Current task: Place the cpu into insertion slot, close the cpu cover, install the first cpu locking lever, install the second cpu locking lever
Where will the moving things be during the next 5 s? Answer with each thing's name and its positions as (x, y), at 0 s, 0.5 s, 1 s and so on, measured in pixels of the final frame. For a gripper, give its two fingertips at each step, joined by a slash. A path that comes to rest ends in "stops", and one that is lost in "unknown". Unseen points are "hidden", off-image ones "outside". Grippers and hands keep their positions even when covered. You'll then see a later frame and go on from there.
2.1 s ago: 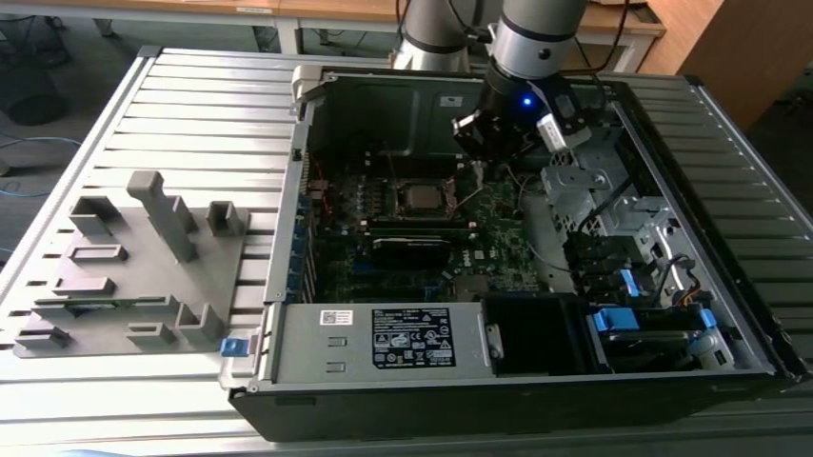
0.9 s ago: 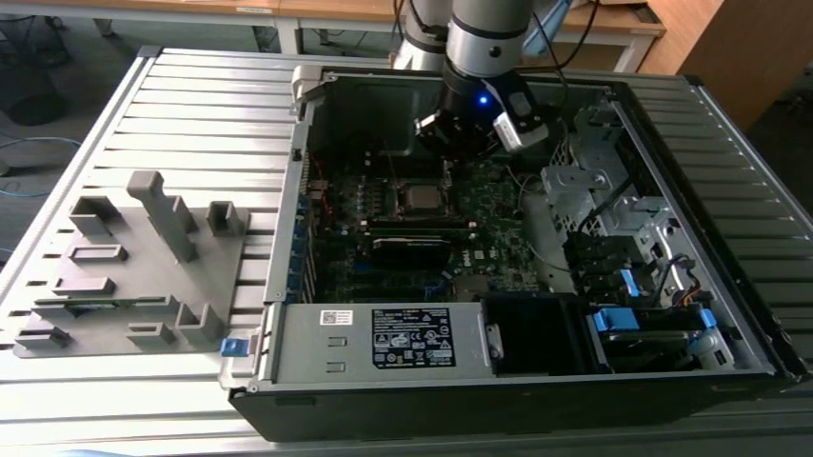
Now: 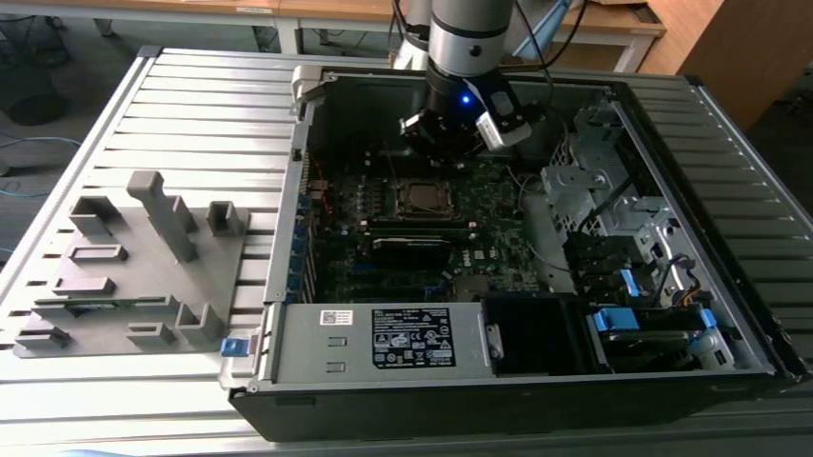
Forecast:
first metal CPU locking lever: (443, 190) (442, 191) (440, 192) (438, 193) (436, 195) (433, 196) (430, 199) (429, 201) stops
gripper: (446, 175)/(445, 175) (438, 175)/(438, 175) (437, 176)/(437, 176) (436, 178)/(435, 178) (434, 180)/(433, 180) (424, 182)/(423, 182) (417, 185)/(416, 185) (414, 188)/(414, 188) (413, 190)/(413, 190) stops

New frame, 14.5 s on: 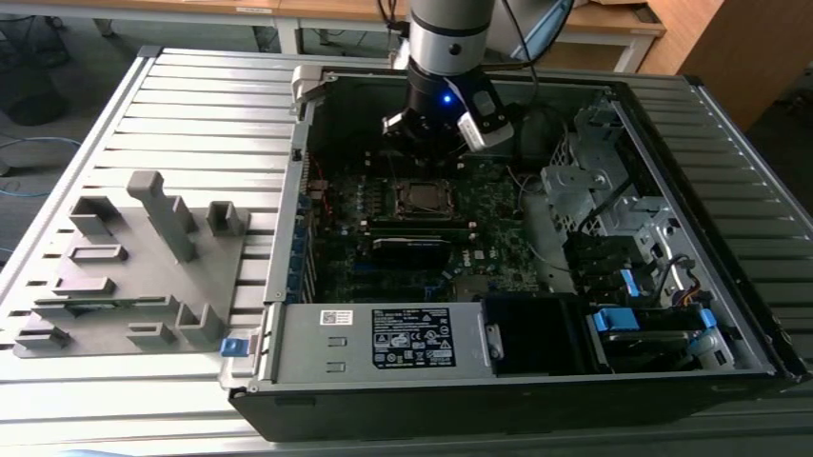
gripper: (431, 175)/(431, 175) (423, 175)/(422, 175) (417, 175)/(417, 175) (415, 175)/(415, 175) (416, 170)/(416, 170) (416, 166)/(416, 166) (413, 166)/(412, 166) (402, 167)/(402, 167) (387, 167)/(387, 167) (381, 167)/(380, 167) (381, 164)/(380, 164)

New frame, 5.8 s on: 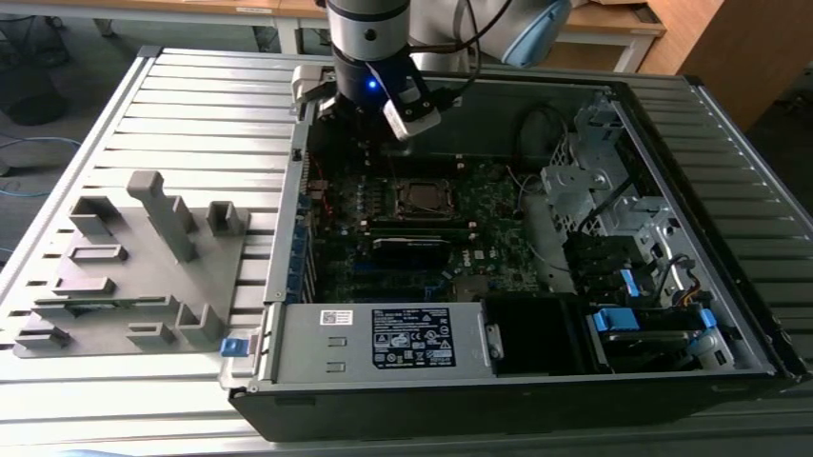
second metal CPU locking lever: (391, 166) (391, 166) (391, 166) (391, 166) (391, 166) (391, 166) (391, 166) (391, 166) (397, 167) (403, 167) (410, 168)
gripper: (380, 158)/(380, 158) (380, 157)/(380, 157) (380, 156)/(380, 156) (380, 154)/(380, 154) (380, 152)/(380, 152) (380, 151)/(379, 151) (381, 151)/(380, 151) (383, 150)/(383, 150) (386, 150)/(386, 150) (393, 150)/(392, 150) (399, 150)/(399, 150)

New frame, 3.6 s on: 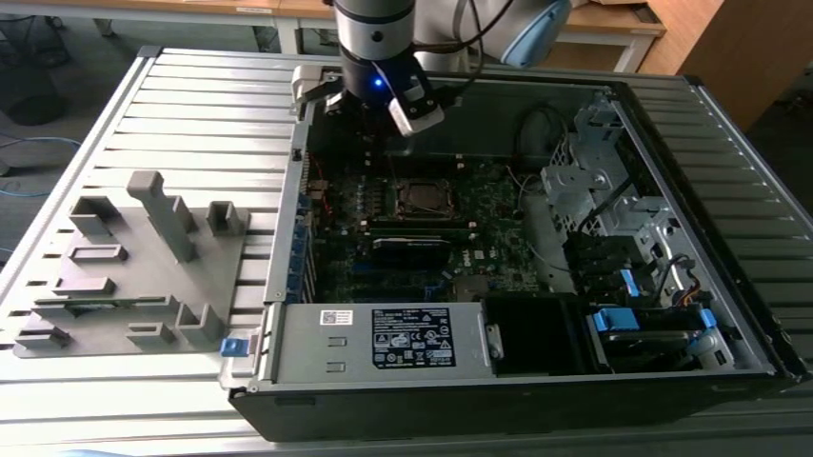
second metal CPU locking lever: (391, 166) (398, 167) (405, 168) (411, 168) (418, 169) stops
gripper: (384, 150)/(383, 150) (388, 150)/(387, 150) (394, 150)/(393, 150) (401, 150)/(400, 150) (404, 150)/(404, 151) (405, 150)/(404, 150) (405, 149)/(404, 149) (406, 151)/(406, 151) (410, 152)/(409, 152) stops

